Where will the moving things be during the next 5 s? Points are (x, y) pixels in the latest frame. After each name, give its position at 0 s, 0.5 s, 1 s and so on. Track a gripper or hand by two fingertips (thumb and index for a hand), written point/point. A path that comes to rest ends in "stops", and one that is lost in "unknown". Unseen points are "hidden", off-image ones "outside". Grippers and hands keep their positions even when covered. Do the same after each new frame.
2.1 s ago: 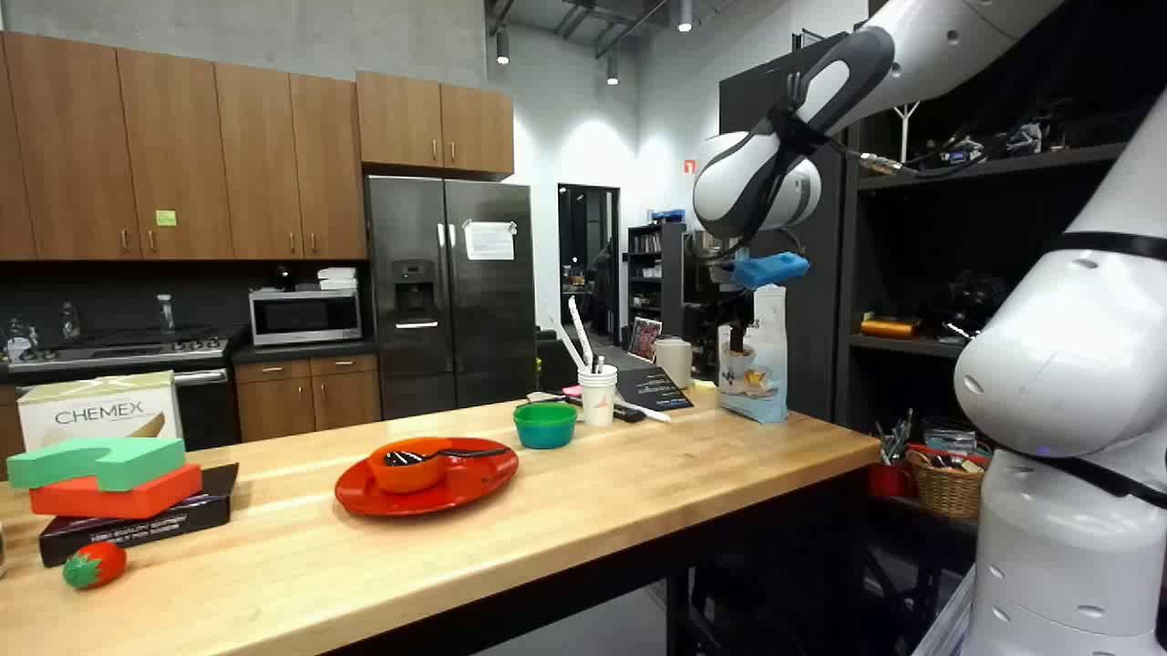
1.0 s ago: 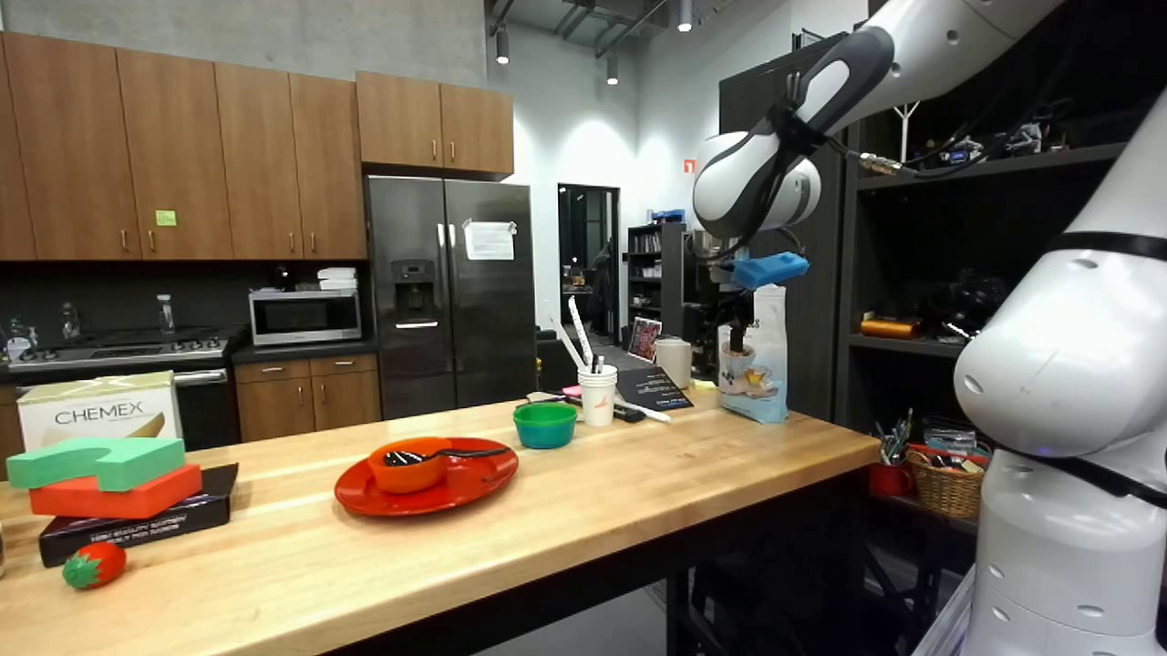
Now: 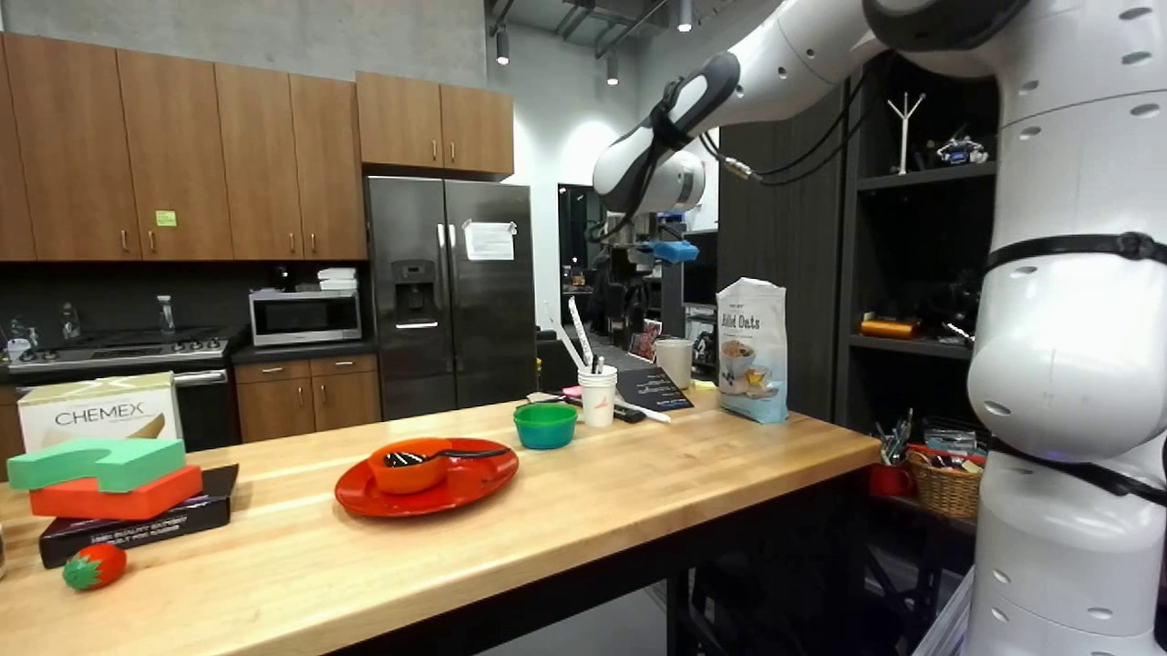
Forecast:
gripper: (636, 334)/(620, 343) (619, 318)/(611, 322) (613, 305)/(607, 312) (626, 297)/(616, 306) (601, 315)/(594, 322) (547, 331)/(548, 336) (517, 341)/(521, 343) (485, 352)/(494, 351) (479, 355)/(487, 355) (476, 381)/(479, 379) (458, 441)/(455, 436)

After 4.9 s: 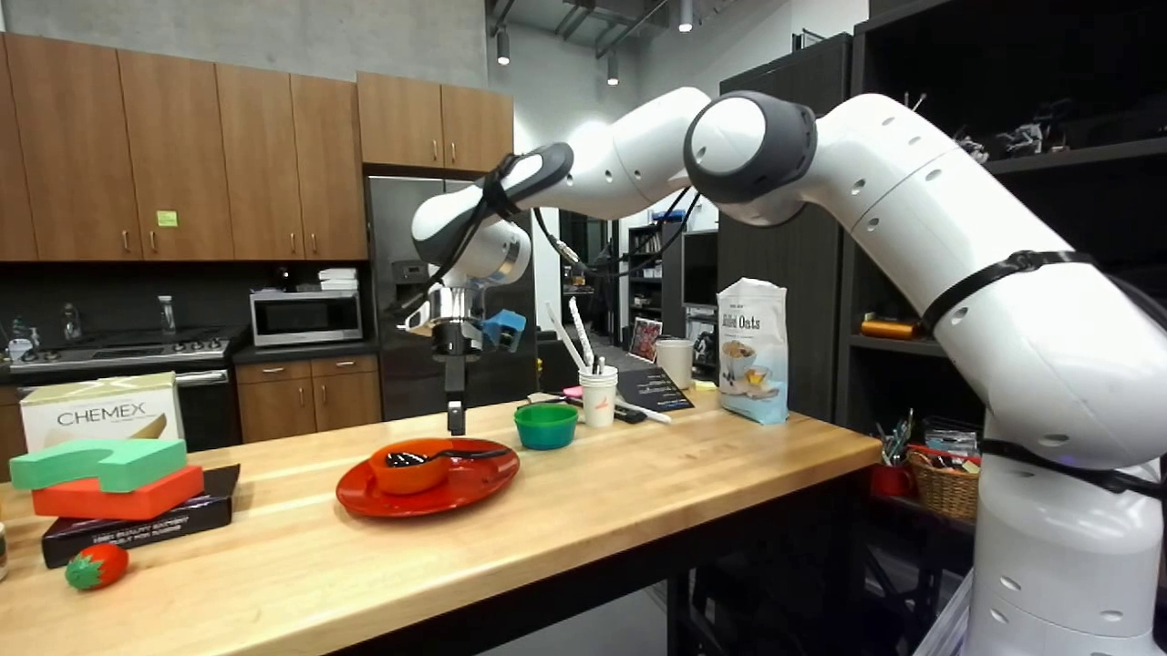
gripper: (458, 437)/(455, 432) (469, 439)/(461, 429) (474, 426)/(460, 414) (477, 434)/(459, 424) (482, 461)/(464, 452) (486, 471)/(466, 464) (490, 464)/(478, 461) (490, 447)/(487, 446) (493, 438)/(492, 438) (485, 435)/(482, 432) (468, 444)/(467, 430)

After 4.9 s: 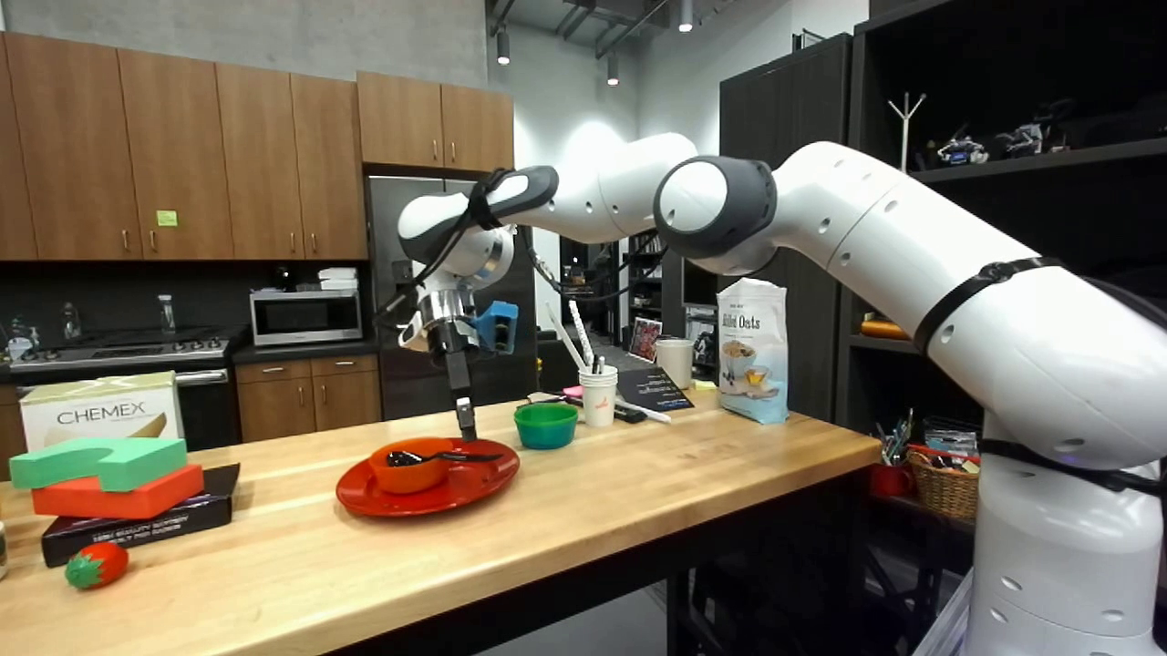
black slotted spoon: (438, 457) (438, 457) (438, 457) (438, 457) (438, 457) (438, 457) (437, 457) (432, 455) (429, 445) (435, 444) (445, 435)
gripper: (470, 442)/(468, 430) (470, 452)/(469, 433) (476, 457)/(475, 434) (488, 453)/(480, 446) (480, 459)/(468, 461) (481, 466)/(467, 470) (486, 474)/(474, 478) (487, 468)/(484, 469) (492, 455)/(492, 456) (499, 451)/(499, 451) (516, 429)/(516, 430)

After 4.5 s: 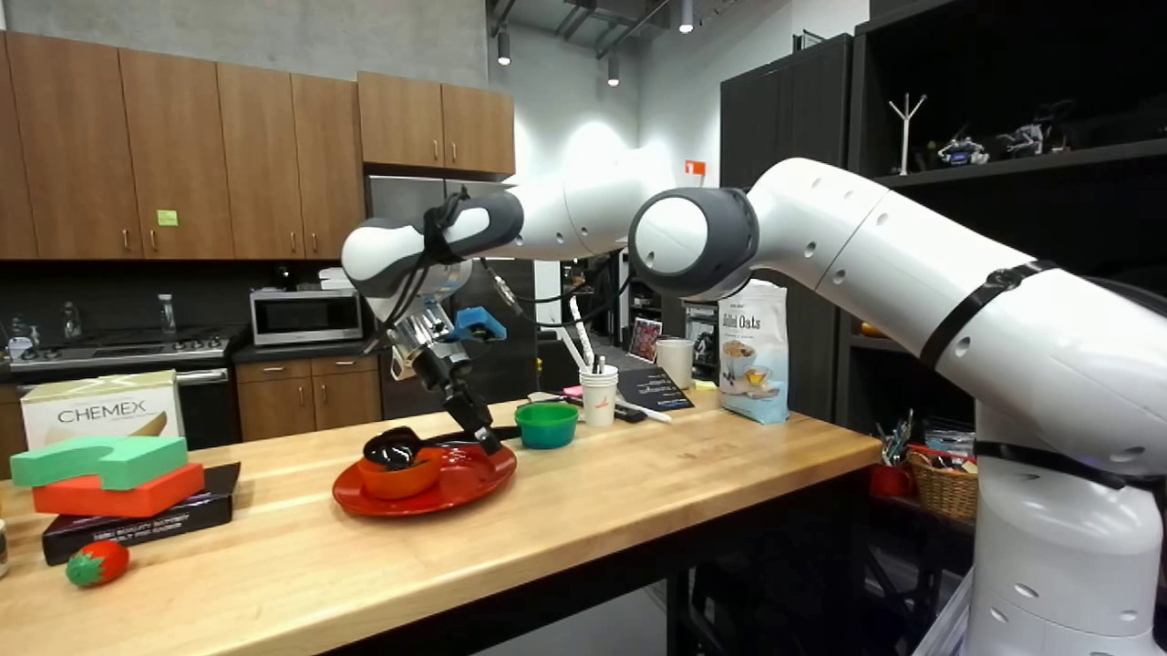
black slotted spoon: (434, 445) (445, 435) (455, 426) (465, 416) (462, 401) (458, 391) (451, 405) (448, 419) (464, 432) (482, 434) (487, 435)
orange bowl: (399, 472) (402, 471) (404, 469) (407, 468) (408, 468) (408, 468) (408, 468) (408, 468) (413, 468) (430, 469) (439, 470)
gripper: (498, 452)/(498, 452) (515, 430)/(515, 431) (523, 425)/(522, 426) (523, 423)/(522, 423) (523, 422)/(523, 422) (512, 394)/(512, 394) (494, 407)/(494, 407) (512, 426)/(511, 426) (531, 433)/(531, 433) (540, 431)/(539, 431) (545, 437)/(545, 437)

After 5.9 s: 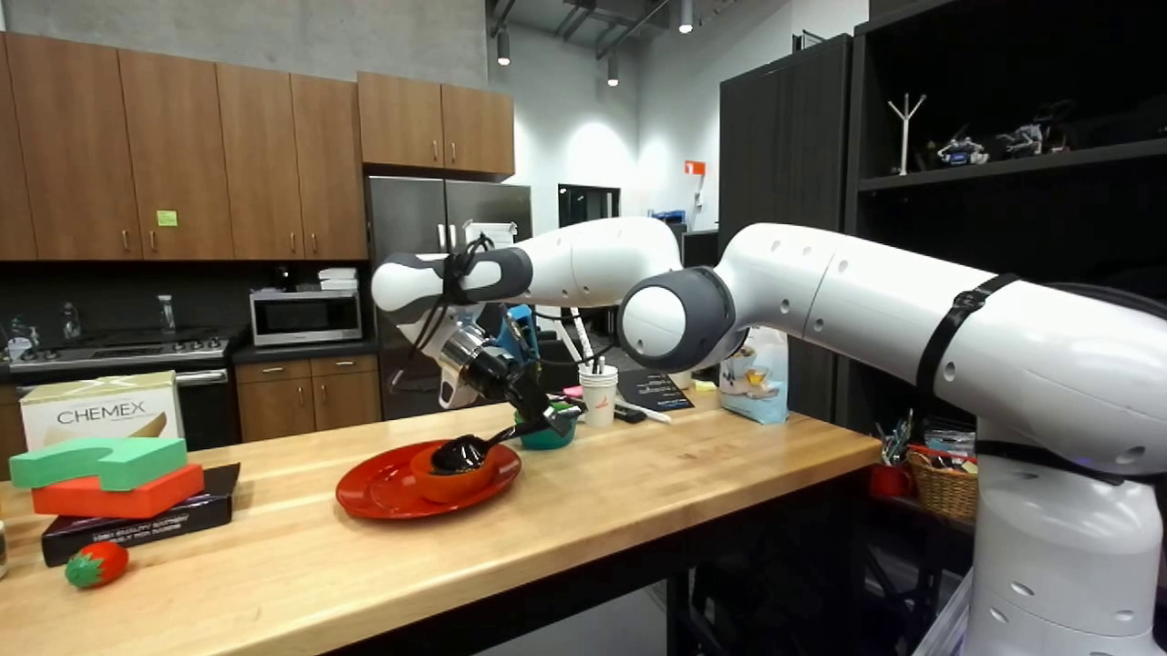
black slotted spoon: (496, 437) (504, 431) (513, 424) (517, 419) (506, 417) (495, 415) (478, 408) (466, 388) (472, 393) (479, 400) (487, 406)
gripper: (569, 432)/(569, 430) (582, 420)/(582, 419) (588, 423)/(588, 421) (585, 409)/(585, 408) (570, 414)/(570, 413) (556, 414)/(557, 414) (535, 403)/(535, 404) (528, 387)/(529, 388) (527, 391)/(527, 391) (537, 402)/(537, 402) (551, 403)/(551, 403)

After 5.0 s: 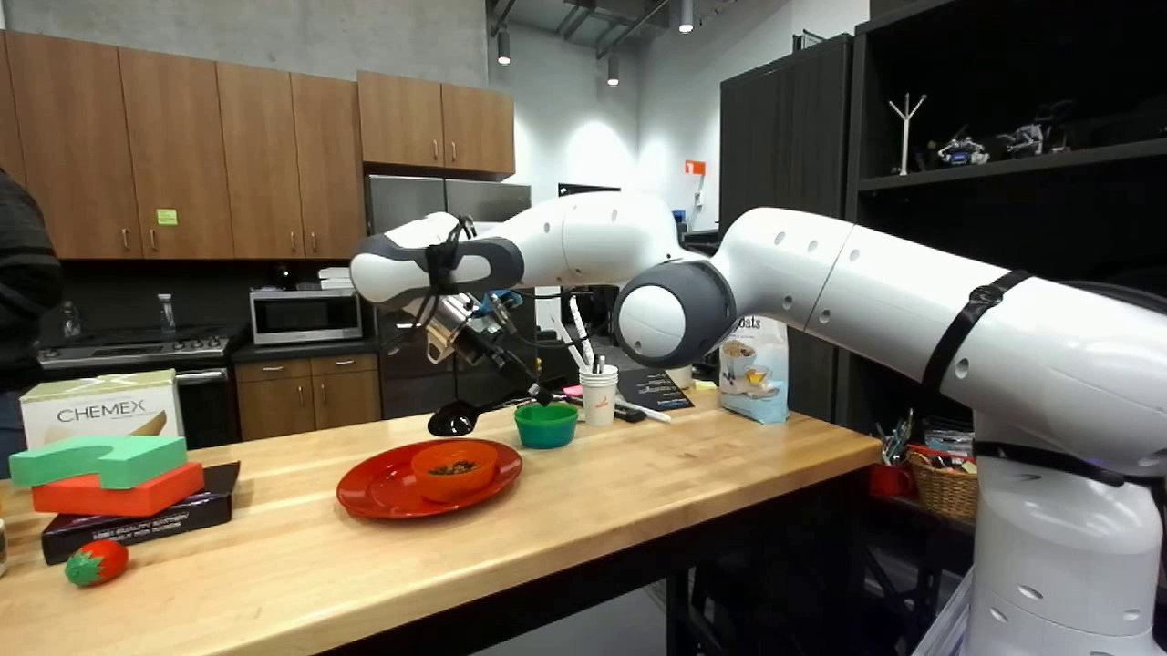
black slotted spoon: (487, 406) (492, 411) (496, 417) (499, 423) (500, 428) (500, 435) (503, 443) (512, 447) (521, 452) stops
orange bowl: (454, 472) (454, 472) (456, 470) (459, 469) (459, 467) (459, 466) (461, 469) (466, 476) (472, 480) (477, 479) (481, 476)
red plate: (429, 479) (429, 479) (429, 479) (429, 479) (429, 479) (429, 479) (430, 479) (440, 484) (449, 487) stops
clear plastic tray: hidden hidden hidden hidden hidden hidden hidden (58, 364) (127, 359) (165, 358) (187, 359)
hand on the left: outside outside outside outside outside outside outside (27, 361)/(20, 370) (103, 359)/(94, 369) (139, 358)/(129, 367) (155, 357)/(144, 366)
hand on the right: outside outside outside outside outside outside (0, 344)/(4, 348) (67, 346)/(77, 349) (149, 341)/(158, 344) (194, 341)/(202, 345) (227, 344)/(235, 349)
gripper: (551, 403)/(551, 403) (556, 403)/(556, 403) (554, 416)/(554, 416) (558, 417)/(558, 417) (561, 408)/(561, 408) (561, 418)/(561, 418) (565, 431)/(565, 431) (579, 441)/(579, 439) (596, 440)/(596, 439) stops

